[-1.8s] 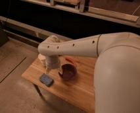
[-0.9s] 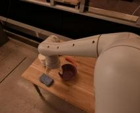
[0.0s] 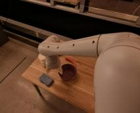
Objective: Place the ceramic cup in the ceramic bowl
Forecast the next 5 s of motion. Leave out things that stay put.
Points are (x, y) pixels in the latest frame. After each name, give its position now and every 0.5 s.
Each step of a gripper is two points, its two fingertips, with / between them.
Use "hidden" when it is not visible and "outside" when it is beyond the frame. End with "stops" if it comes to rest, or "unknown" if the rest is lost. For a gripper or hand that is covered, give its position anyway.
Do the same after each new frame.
white cup: (44, 59) (44, 59) (44, 59) (44, 59) (44, 59) (44, 59) (44, 59) (44, 59) (44, 59) (45, 58) (49, 56)
robot's right gripper: (49, 75)/(62, 73) (49, 75)/(62, 73) (49, 73)/(62, 73) (52, 63)/(64, 66) (54, 57)/(66, 58) (49, 51)/(61, 52) (46, 55)/(58, 57) (47, 57)/(58, 58) (47, 58)/(56, 58) (51, 58)/(52, 58) (54, 56)/(55, 56)

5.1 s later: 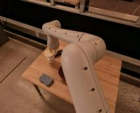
white cup: (50, 56) (50, 54) (53, 54) (59, 60) (63, 64) (63, 65) (63, 64) (62, 64) (59, 64) stops
dark purple ceramic bowl: (68, 72) (68, 72) (68, 72) (68, 72) (68, 72) (68, 72) (68, 72) (66, 71) (65, 69) stops
robot's right gripper: (55, 55)/(55, 55) (55, 52)/(56, 53) (58, 55)/(59, 55) (64, 62)/(65, 63) (68, 66)/(69, 66) (68, 66)/(69, 66) (68, 66)/(69, 67) (64, 64)/(65, 64) (63, 65)/(64, 65) stops

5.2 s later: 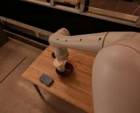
white cup: (59, 64) (59, 64) (59, 64) (59, 64) (59, 64) (59, 64) (59, 64) (59, 64) (60, 65) (65, 68) (65, 68)
robot's right gripper: (63, 65)/(64, 66) (63, 65)/(64, 66) (63, 65)/(64, 66) (63, 65)/(64, 66) (63, 65)/(64, 66) (63, 65)/(64, 66) (63, 65)/(65, 66) (58, 64)/(69, 67) (57, 63)/(71, 68) stops

